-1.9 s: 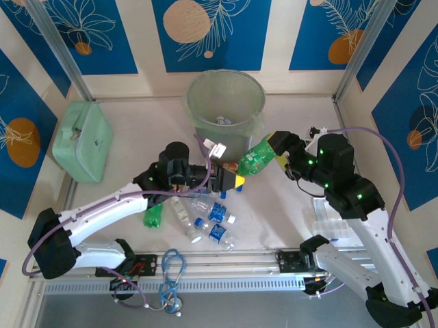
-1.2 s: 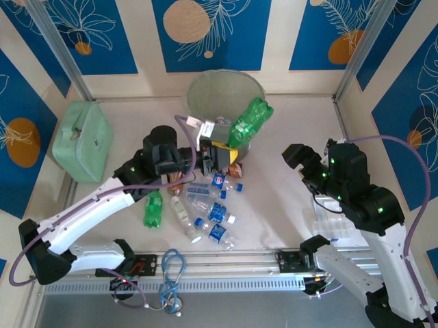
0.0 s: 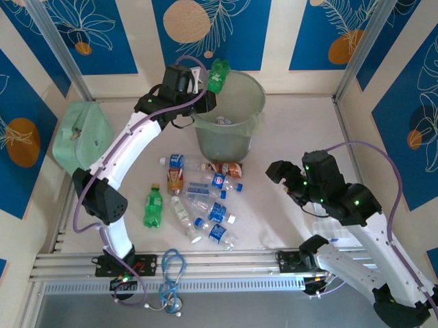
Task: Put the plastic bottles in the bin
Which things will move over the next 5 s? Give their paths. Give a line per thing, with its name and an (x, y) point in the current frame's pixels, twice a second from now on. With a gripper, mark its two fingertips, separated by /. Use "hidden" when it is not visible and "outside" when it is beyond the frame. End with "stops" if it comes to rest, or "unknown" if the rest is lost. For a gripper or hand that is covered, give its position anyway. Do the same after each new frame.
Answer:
green plastic bottle: (217, 78) (224, 110) (227, 123) stops
green plastic bottle: (153, 207) (153, 207) (153, 207) (153, 207) (153, 207) (153, 207) (154, 207) (155, 197) (166, 167) (184, 131) (194, 121)
robot's left gripper: (207, 101)/(213, 100) (200, 101)/(216, 99) (147, 135)/(172, 133) (136, 190)/(160, 184) (138, 201)/(160, 194) (144, 201)/(162, 195) (147, 202)/(162, 196) (148, 200)/(161, 195) (159, 151)/(167, 142) (181, 118)/(178, 109) (195, 113)/(188, 106)
robot's right gripper: (270, 171)/(286, 186) (266, 172)/(283, 186) (262, 171)/(279, 184) (251, 172)/(270, 184) (251, 172)/(269, 184) (251, 172)/(269, 184) (250, 172)/(268, 184) (248, 171)/(267, 182) (217, 171)/(236, 174) (202, 149)/(218, 153) (201, 137)/(212, 142)

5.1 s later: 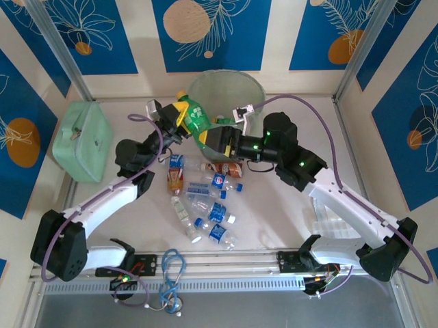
green plastic bottle: (227, 123) (227, 123) (227, 123) (227, 123) (227, 123) (227, 123) (211, 119) (213, 122) stops
green plastic bottle: (196, 120) (198, 119) (198, 120) (211, 101) (219, 92) (218, 100) (233, 116) hidden (233, 122) stops
robot's left gripper: (196, 112)/(188, 105) (198, 111)/(189, 104) (197, 111)/(188, 105) (179, 113)/(182, 102) (152, 146)/(174, 140) (150, 163)/(172, 157) (152, 170)/(173, 163) (160, 175)/(179, 170) (164, 181)/(182, 176) (165, 179)/(181, 175) (163, 178)/(176, 175)
robot's right gripper: (201, 137)/(212, 143) (199, 134)/(208, 139) (201, 135)/(207, 140) (210, 120)/(219, 125) (226, 93)/(237, 101) (219, 92)/(235, 102) (216, 94)/(234, 104) (220, 140)/(240, 144) (229, 167)/(248, 172) (228, 169)/(247, 174) (225, 171)/(244, 176)

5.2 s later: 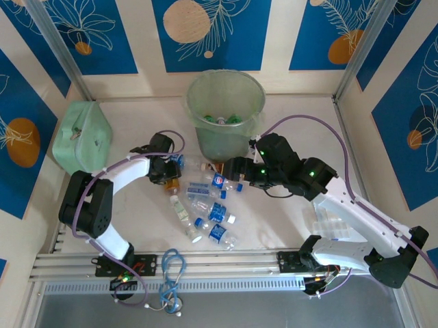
amber bottle with red label: (171, 181) (167, 173) (181, 139) (188, 126) (193, 123) (194, 123) (195, 124) (208, 109) (237, 84) (226, 91) (222, 105)
robot's left gripper: (164, 178)/(175, 175) (158, 165)/(170, 161) (172, 136)/(175, 127) (181, 122)/(178, 114) (188, 121)/(184, 114) (190, 122)/(186, 115) (191, 123)/(187, 115) (184, 134)/(185, 119) (166, 158)/(182, 147) (163, 174)/(180, 164) (161, 193)/(178, 182)
robot's right gripper: (225, 171)/(244, 176) (220, 168)/(239, 172) (210, 161)/(224, 166) (202, 158)/(215, 163) (202, 145)/(211, 151) (203, 142)/(208, 146) (204, 142)/(208, 145) (215, 129)/(219, 131) (240, 100)/(244, 103) (230, 90)/(240, 98) (228, 95)/(241, 104)

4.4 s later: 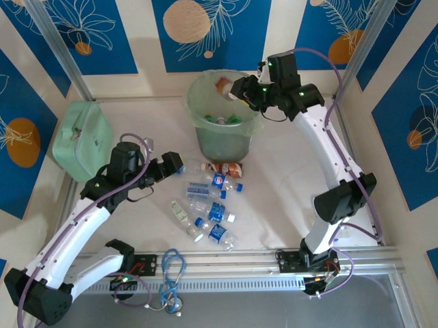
amber bottle with red label: (227, 88) (222, 102) (219, 113) stops
clear bottle with pale label: (185, 219) (185, 219) (185, 219) (185, 220) (185, 219) (184, 213) (183, 206) (189, 167) (194, 141) (195, 141) (202, 131)
robot's left gripper: (164, 171)/(181, 160) (162, 190)/(179, 180) (164, 206)/(180, 195) (163, 213)/(182, 203) (167, 212)/(183, 203) (169, 209)/(181, 202) (166, 190)/(176, 183) (172, 151)/(176, 143) (181, 133)/(180, 125) (183, 134)/(181, 127) (180, 143)/(181, 129)
robot's right gripper: (232, 92)/(240, 98) (228, 92)/(240, 101) (229, 133)/(242, 137) (231, 159)/(244, 163) (232, 162)/(245, 166) (234, 164)/(246, 168) (232, 164)/(244, 168) (210, 169)/(223, 173) (207, 165)/(219, 170) (208, 159)/(215, 163) (212, 155)/(218, 158)

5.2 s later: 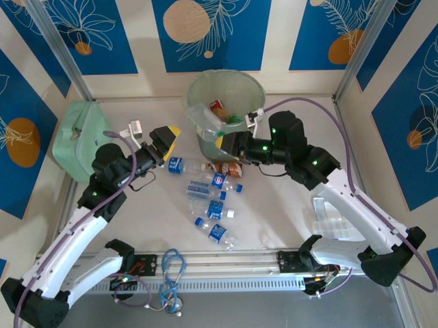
clear bottle with pale label: (207, 124) (225, 99) (240, 79) (233, 113) (224, 122) (219, 124) stops
clear bottle with blue label and white cap: (182, 165) (182, 165) (182, 165) (182, 165) (182, 165) (182, 165) (182, 165) (182, 166) (182, 166) (181, 164) (182, 154)
robot's left gripper: (173, 142)/(178, 130) (167, 152)/(180, 142) (166, 157)/(180, 147) (161, 163)/(177, 152) (158, 172)/(173, 156) (164, 175)/(178, 157) (152, 169)/(162, 153) (156, 173)/(165, 158) (161, 170)/(167, 158) (163, 167)/(166, 161) (157, 145)/(159, 139)
robot's right gripper: (218, 144)/(224, 147) (243, 101)/(248, 107) (245, 91)/(251, 99) (245, 90)/(254, 101) (242, 117)/(253, 125) (237, 163)/(250, 168) (233, 172)/(247, 176) (230, 173)/(244, 177) (230, 173)/(245, 177) (230, 174)/(244, 178) (225, 166)/(239, 170)

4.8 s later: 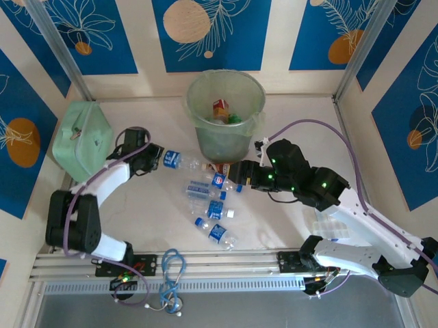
clear bottle with blue label and white cap: (179, 161) (186, 145) (193, 134) (198, 133) (200, 134) (210, 122) (233, 89) (233, 87) (232, 113) stops
robot's left gripper: (159, 159)/(161, 153) (163, 131)/(163, 125) (179, 123)/(178, 119) (180, 118)/(179, 114) (181, 119)/(179, 115) (179, 133)/(182, 119) (169, 151)/(181, 140) (170, 161)/(183, 151) (169, 172)/(183, 161) (170, 181)/(182, 169) (173, 195)/(185, 180)
robot's right gripper: (229, 172)/(243, 176) (214, 152)/(230, 157) (212, 132)/(225, 143) (209, 135)/(219, 146) (208, 137)/(216, 144) (220, 124)/(229, 132) (241, 90)/(249, 100) (237, 85)/(247, 97) (240, 79)/(252, 94) (238, 116)/(250, 125) (243, 170)/(257, 177)

